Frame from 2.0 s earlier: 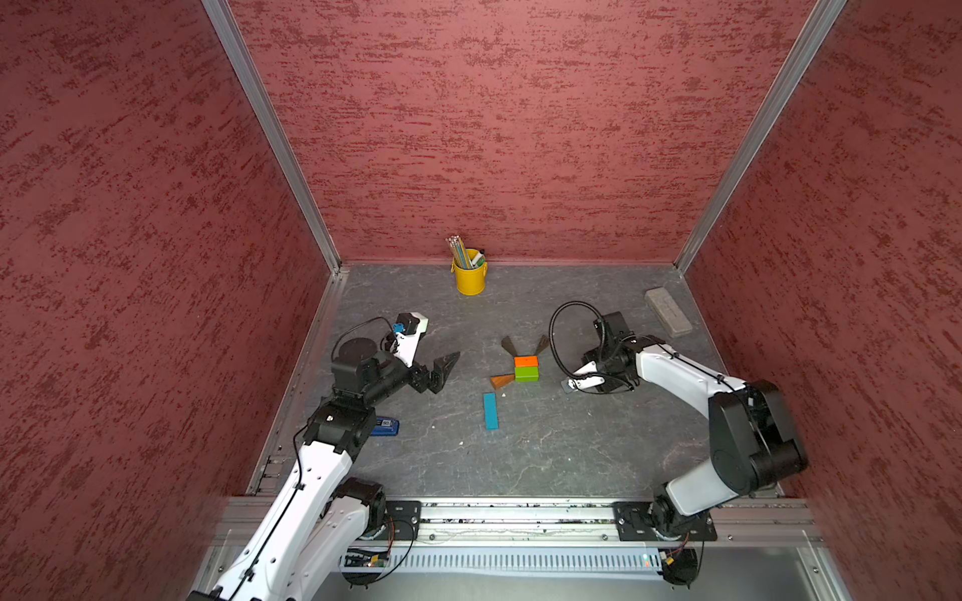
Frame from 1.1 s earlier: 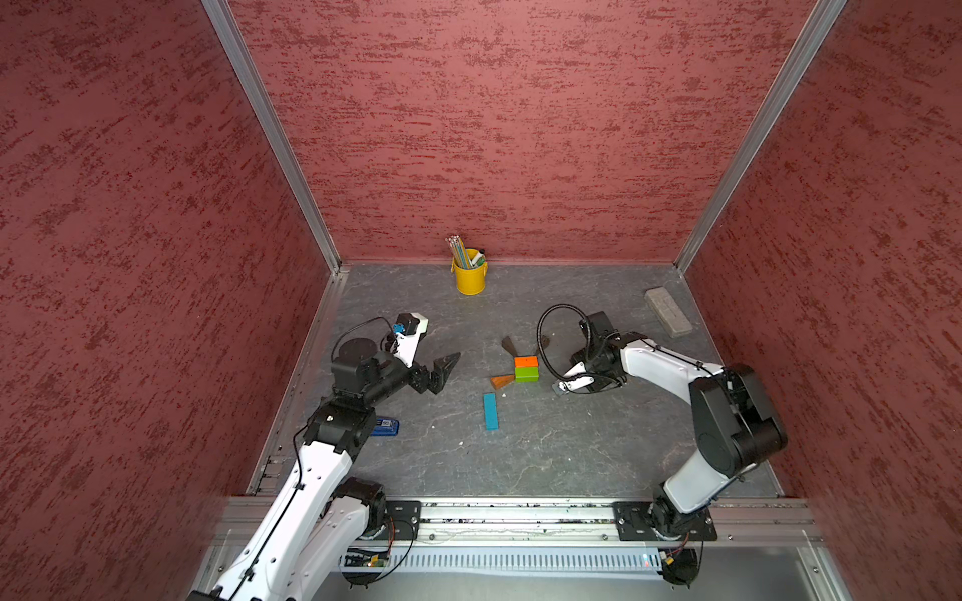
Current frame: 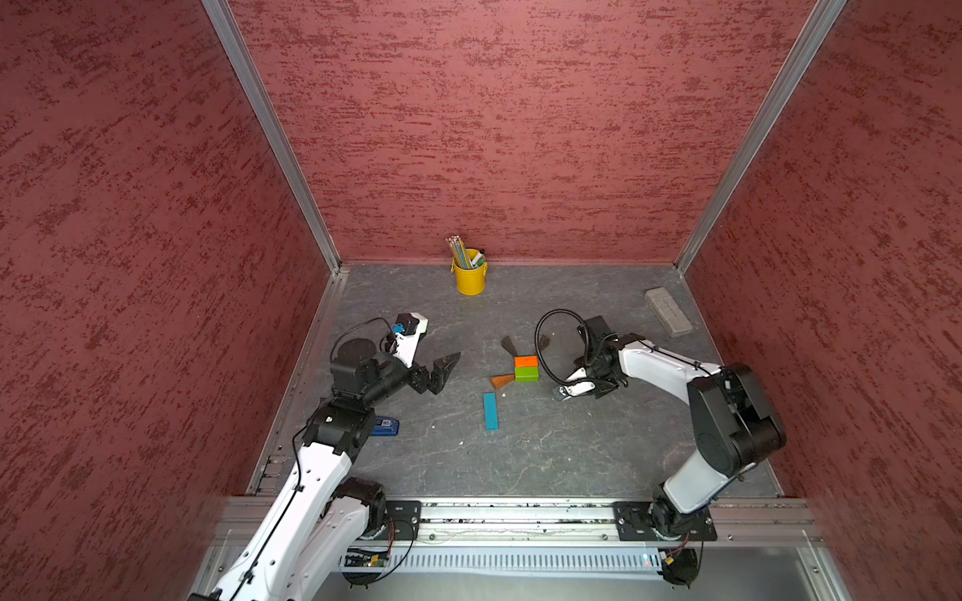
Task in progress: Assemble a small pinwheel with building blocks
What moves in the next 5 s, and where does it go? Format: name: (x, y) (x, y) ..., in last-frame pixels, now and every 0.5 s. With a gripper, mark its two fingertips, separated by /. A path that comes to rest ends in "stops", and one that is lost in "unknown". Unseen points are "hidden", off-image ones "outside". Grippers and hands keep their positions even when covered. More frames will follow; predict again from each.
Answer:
robot's left gripper: (426, 332)/(458, 354) (426, 332)/(458, 354) (426, 332)/(458, 354) (426, 334)/(458, 355) (427, 334)/(458, 356) (427, 334)/(459, 356) (427, 334)/(459, 356) (427, 334)/(459, 356) (429, 335)/(460, 357) (419, 331)/(453, 352) (401, 351)/(436, 354)
robot's right gripper: (586, 388)/(580, 380) (574, 380)/(571, 372) (571, 393)/(570, 384) (564, 389)/(564, 381) (560, 387)/(560, 379) (560, 391)/(561, 378) (560, 389)/(560, 380) (559, 389)/(559, 377) (559, 389)/(559, 374) (566, 385)/(567, 370) (524, 382)/(536, 374)

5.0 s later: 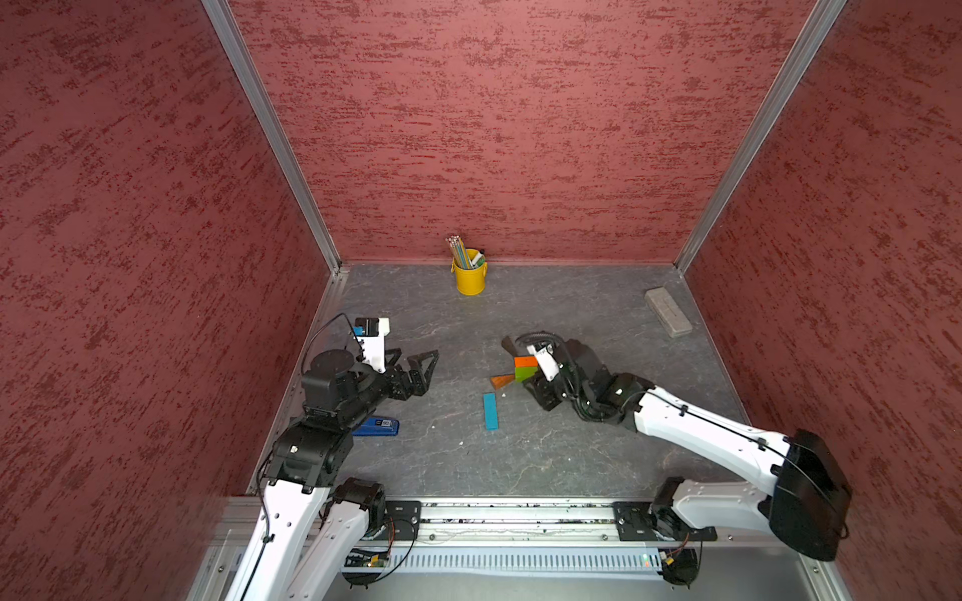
robot's left gripper: (401, 351)/(436, 354) (382, 394)/(415, 386) (377, 412)/(410, 404) (365, 412)/(399, 404) (368, 412)/(403, 405) (380, 410)/(416, 407) (349, 411)/(389, 409) (353, 415)/(392, 413) (358, 415)/(396, 413) (403, 406)/(437, 405) (405, 401)/(439, 402)
robot's right gripper: (524, 382)/(536, 374) (483, 419)/(501, 412) (483, 417)/(501, 411) (477, 410)/(485, 407) (504, 427)/(508, 425) (479, 413)/(512, 406) (477, 421)/(510, 413) (482, 415)/(498, 411) (514, 426)/(525, 424) (527, 413)/(538, 413) (522, 407)/(533, 406)

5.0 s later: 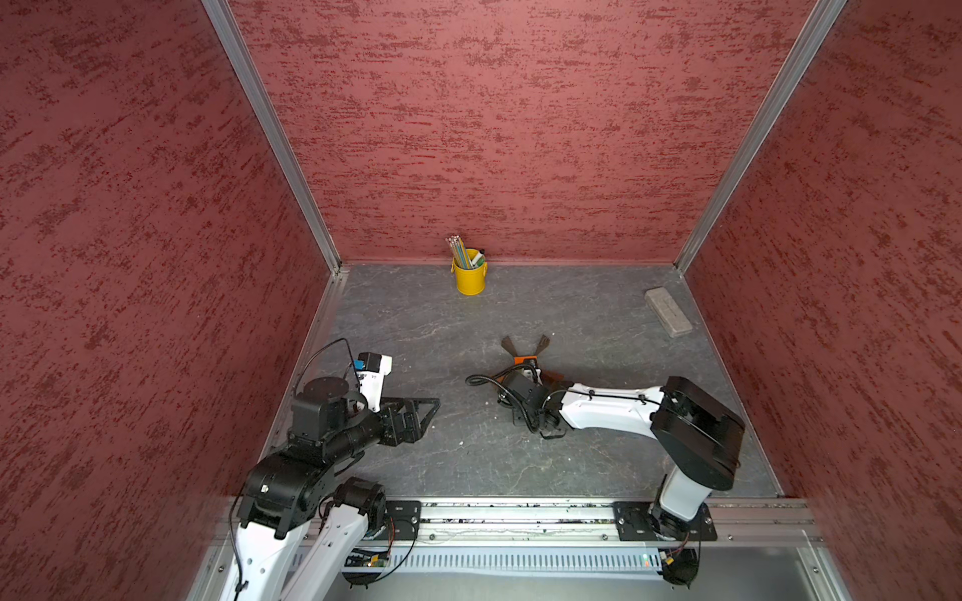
robot's left gripper: (405, 401)/(439, 402) (405, 402)/(438, 404) (407, 402)/(439, 405) (430, 384)/(458, 382) (462, 380)/(489, 392) (484, 370)/(505, 387) (489, 371)/(506, 387) (491, 372)/(505, 386) (489, 374)/(504, 388) (460, 340)/(493, 358) (373, 331)/(411, 325)
robot's right gripper: (522, 407)/(533, 406) (522, 407)/(534, 406) (518, 406)/(541, 404) (538, 372)/(567, 373) (569, 367)/(603, 365) (568, 370)/(603, 366) (575, 369)/(611, 368) (575, 372)/(610, 370) (575, 372)/(610, 370) (592, 356)/(627, 356) (608, 340)/(645, 339)

